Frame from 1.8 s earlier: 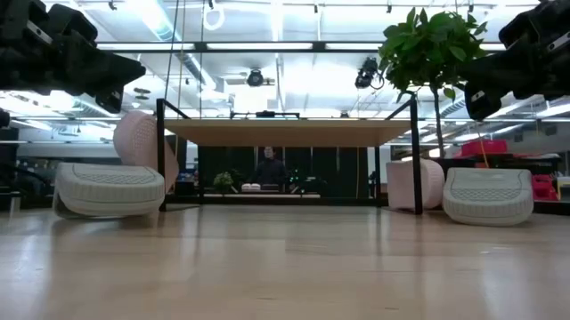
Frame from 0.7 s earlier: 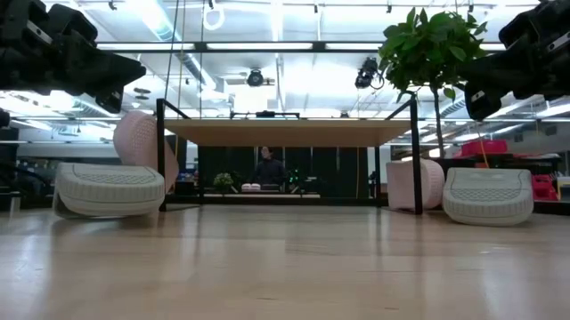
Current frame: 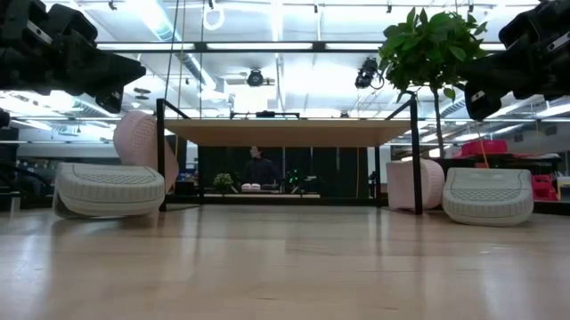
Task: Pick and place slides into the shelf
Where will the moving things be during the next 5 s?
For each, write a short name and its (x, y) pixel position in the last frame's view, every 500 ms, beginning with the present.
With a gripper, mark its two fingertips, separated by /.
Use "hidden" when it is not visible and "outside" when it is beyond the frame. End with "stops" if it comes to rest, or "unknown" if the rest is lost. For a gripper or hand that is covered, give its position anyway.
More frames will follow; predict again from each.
robot's right gripper: (458, 68)/(456, 70) (458, 68)/(456, 70) (458, 63)/(456, 65) (458, 50)/(457, 51) (462, 68)/(460, 70) (477, 82)/(477, 84) (493, 101)/(494, 103) (495, 127)/(508, 132) (492, 133)/(519, 145) (509, 128)/(530, 141) (494, 135)/(519, 144)

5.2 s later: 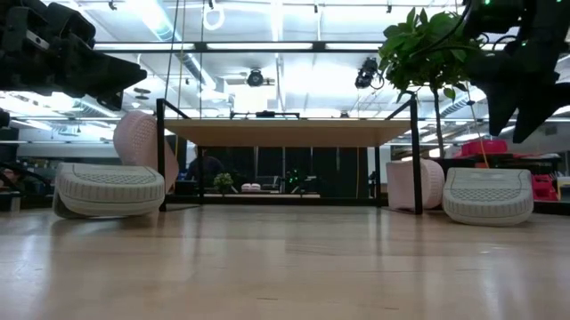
beige slide sandal: (487, 196) (488, 195) (488, 194) (489, 193) (491, 190) (493, 188) (494, 187) (494, 187) (493, 190) (520, 170) (508, 97)
robot's right gripper: (492, 137)/(515, 144) (490, 150)/(513, 159) (494, 176)/(516, 179) (494, 175)/(519, 181) (493, 177)/(519, 183) (499, 196)/(529, 203) (502, 215)/(539, 224) (508, 218)/(525, 222) (505, 195)/(510, 196) (510, 143)/(514, 144) (505, 51)/(507, 54)

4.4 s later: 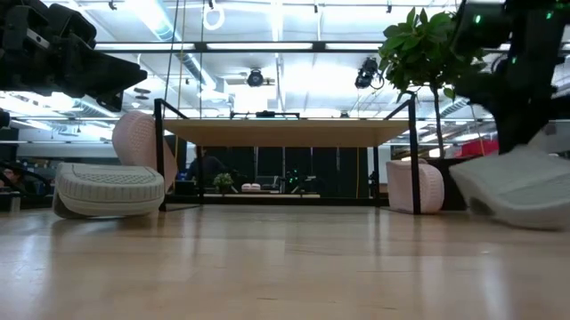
beige slide sandal: (518, 185) (525, 108) (436, 52) (361, 12) (336, 27) (334, 27) (341, 45) (344, 62) (347, 70) (347, 73) (348, 78)
robot's left gripper: (143, 78)/(137, 72) (143, 78)/(137, 73) (143, 74)/(137, 68) (143, 64)/(138, 59) stops
robot's right gripper: (505, 156)/(509, 157) (513, 72)/(515, 74) outside outside outside outside outside (358, 33)/(359, 31) (362, 40)/(364, 38) (361, 49)/(362, 47) (366, 50)/(367, 48)

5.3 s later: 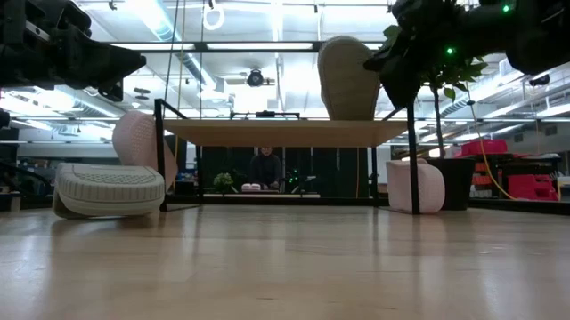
beige slide sandal: (349, 81) (354, 86) (359, 91) (364, 96) (366, 99) (367, 101) (368, 104) stops
robot's right gripper: (365, 67)/(366, 65) (378, 76)/(380, 73) (386, 90)/(392, 84) (385, 97)/(395, 89) (386, 109)/(397, 101) (390, 112)/(401, 102) (395, 111)/(405, 100) (397, 115)/(407, 104) (405, 106)/(415, 95) (414, 95)/(424, 87) (438, 76)/(437, 91)

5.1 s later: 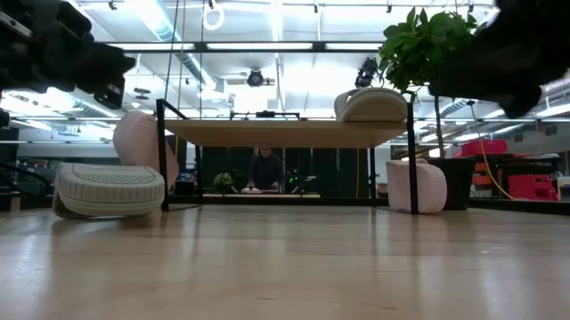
robot's left gripper: (131, 63)/(120, 55) (81, 41)/(72, 36) (15, 30)/(14, 29) outside outside outside outside outside outside stops
robot's right gripper: (427, 71)/(426, 90) (388, 46)/(390, 70) (309, 40)/(320, 69) (256, 77)/(279, 109) (251, 78)/(274, 109) (221, 113)/(243, 139) (209, 126)/(234, 157) (170, 135)/(200, 170) (140, 154)/(173, 192) (134, 161)/(167, 200) (133, 157)/(165, 198)

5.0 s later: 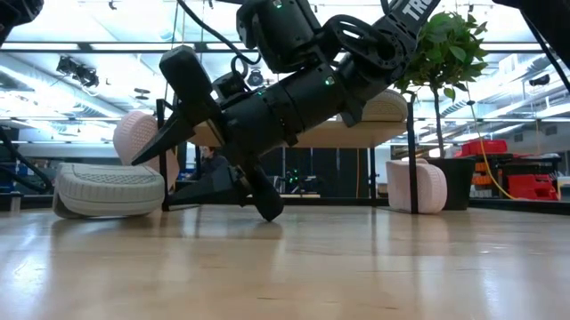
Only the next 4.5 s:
beige slide sandal: (109, 190) (109, 190) (101, 191) (75, 194) (116, 88) (201, 9) (230, 6) (207, 11) (190, 11) (177, 7)
pink slide sandal: (146, 155) (146, 155) (145, 155) (123, 161) (77, 175) (65, 181) stops
robot's right gripper: (133, 157)/(165, 198) (133, 157)/(166, 199) (122, 147)/(155, 189) (83, 195)/(94, 204) (122, 74)/(135, 88) outside (264, 14)/(268, 16) (235, 1)/(240, 4) outside outside

